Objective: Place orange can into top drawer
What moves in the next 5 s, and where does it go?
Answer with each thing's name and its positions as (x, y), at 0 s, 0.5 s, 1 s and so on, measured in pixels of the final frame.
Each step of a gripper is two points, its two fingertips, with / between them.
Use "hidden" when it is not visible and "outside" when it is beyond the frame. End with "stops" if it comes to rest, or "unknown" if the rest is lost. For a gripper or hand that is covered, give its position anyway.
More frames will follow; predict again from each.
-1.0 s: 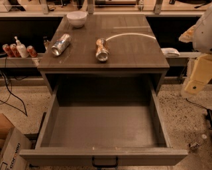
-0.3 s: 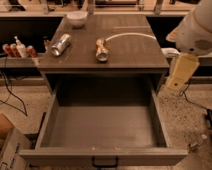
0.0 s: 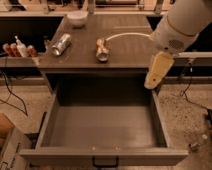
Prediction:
orange can: (102, 50) (102, 50) (102, 50) (102, 50) (102, 50) (102, 50) (102, 50) (102, 50) (98, 48) (96, 46) (95, 42)
robot gripper with yellow fingers: (149, 87)/(150, 38) (131, 81)/(135, 36) (124, 77)/(129, 35) (116, 77)/(125, 38) (106, 73)/(118, 39) (103, 68)/(117, 40) (99, 65)/(113, 40) (95, 62)/(108, 40) (92, 58)/(101, 44) (92, 55)/(99, 43) (93, 50)/(98, 38)

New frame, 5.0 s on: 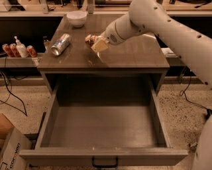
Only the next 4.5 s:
orange can: (95, 42) (97, 48) (97, 59) (101, 81) (105, 103) (107, 119) (104, 124) (103, 123) (102, 124) (102, 124)
robot gripper with yellow fingers: (93, 50)/(98, 38) (96, 56)/(101, 42) (99, 67)/(102, 50) (104, 88)/(106, 72) (108, 109)/(110, 94) (110, 125)/(111, 110) (107, 130)/(109, 117) (105, 129)/(108, 117) (104, 130)/(108, 117) (104, 131)/(109, 117)

